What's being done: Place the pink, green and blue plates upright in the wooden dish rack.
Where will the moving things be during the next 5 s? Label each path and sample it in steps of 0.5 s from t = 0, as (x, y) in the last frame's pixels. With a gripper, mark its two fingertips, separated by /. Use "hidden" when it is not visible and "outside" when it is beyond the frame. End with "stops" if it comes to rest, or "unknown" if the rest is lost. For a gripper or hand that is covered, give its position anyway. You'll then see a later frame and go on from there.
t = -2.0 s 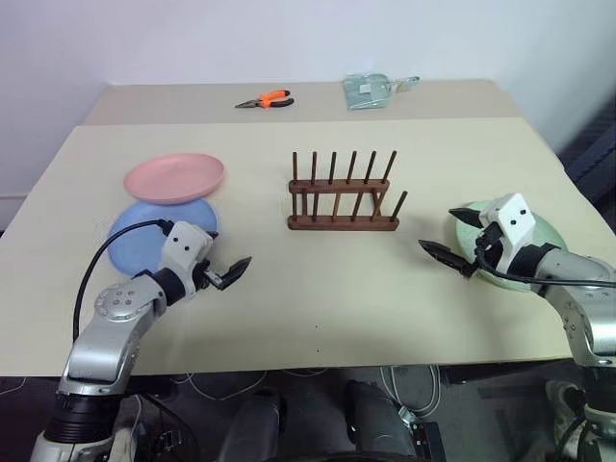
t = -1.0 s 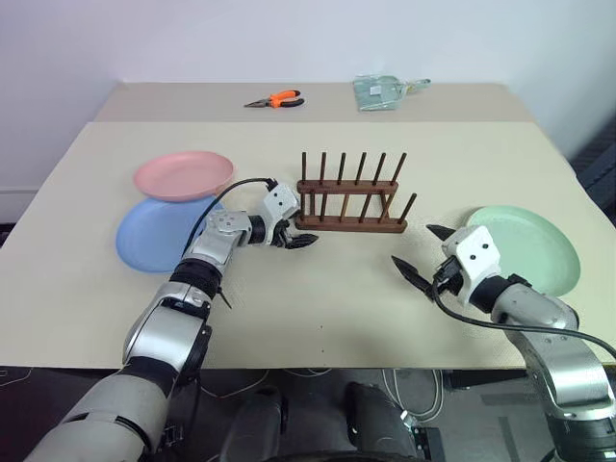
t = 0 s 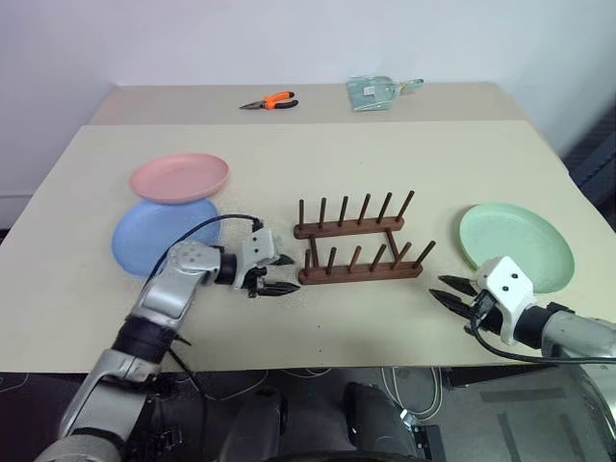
wooden dish rack: (360, 244) (364, 228) (358, 204) stops
pink plate: (183, 177) (183, 177) (183, 177) (184, 169) (188, 150) (218, 98) (342, 101) (386, 90) (394, 93) (407, 115) (412, 139)
left gripper: (300, 288)/(295, 262) (310, 278)/(307, 273) (286, 216)/(265, 211) (234, 177)/(196, 171) (204, 174)/(185, 173) (188, 145)/(185, 149) (285, 132)/(282, 136) (280, 94)/(260, 106) (265, 195)/(244, 185) (280, 238)/(261, 219) (289, 247)/(271, 227)
right gripper: (429, 290)/(438, 277) (404, 271)/(408, 267) (385, 244)/(400, 229) (363, 246)/(393, 215) (364, 241)/(393, 207) (364, 223)/(396, 180) (350, 191)/(356, 167) (364, 162)/(364, 151) (386, 122)/(389, 118) (405, 120)/(410, 118) (437, 144)/(456, 137)

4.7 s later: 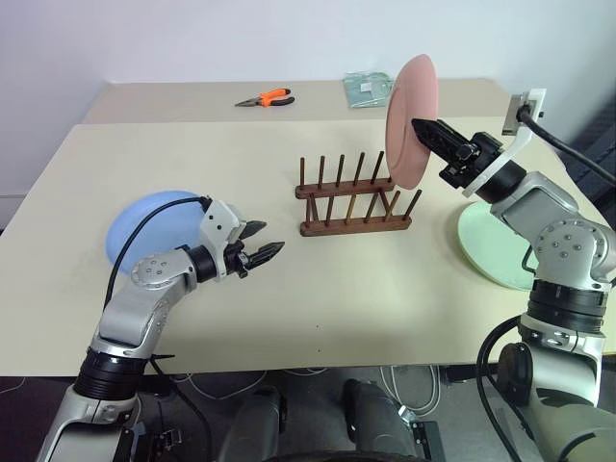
pink plate: (412, 121) (413, 151) (413, 163) stops
green plate: (515, 246) (515, 246) (519, 242) (513, 170) (443, 50) (374, 112) (367, 142) (364, 164) stops
blue plate: (163, 234) (163, 234) (163, 234) (163, 234) (163, 234) (163, 234) (161, 235) (160, 237) (165, 233) (202, 191) (254, 131)
left gripper: (285, 243)/(267, 223) (292, 250)/(274, 229) (313, 264)/(298, 240) (327, 272)/(314, 247) (321, 268)/(307, 244) (320, 268)/(306, 244) (290, 242)/(266, 220) (254, 210)/(217, 191) (160, 220)/(137, 218) (158, 196)/(154, 201) (201, 116)/(192, 123)
right gripper: (412, 121)/(417, 119) (453, 159)/(482, 149) (474, 209)/(497, 197) (491, 162)/(498, 156) (460, 11)/(466, 10) (378, 76)/(383, 74) (369, 86)/(394, 68) (368, 81)/(416, 44) (315, 193)/(337, 137) (277, 245)/(281, 189) (267, 210)/(266, 174)

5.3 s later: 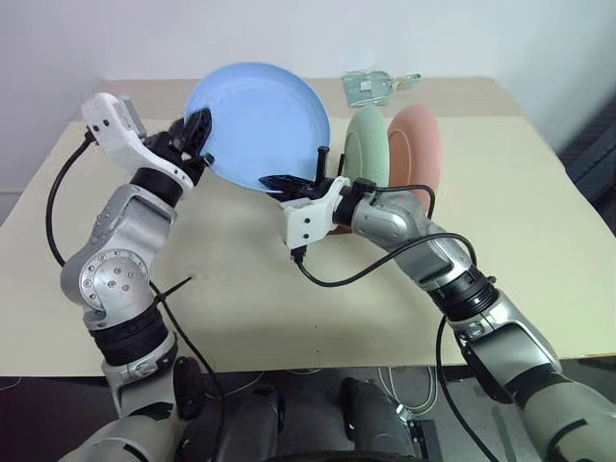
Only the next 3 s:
blue plate: (257, 127) (284, 92) (325, 127) (314, 110) (315, 133) (330, 119) (328, 146)
left gripper: (209, 109)/(192, 116) (136, 160)/(109, 167) (256, 244)/(236, 233) (271, 252)/(253, 240) (279, 257)/(261, 243) (282, 261)/(264, 246) (283, 262)/(265, 246)
right gripper: (263, 187)/(259, 179) (273, 123)/(297, 119) (318, 110)/(323, 108) (308, 83)/(314, 80) (311, 104)/(317, 102) (325, 89)/(331, 86) (322, 115)/(328, 112)

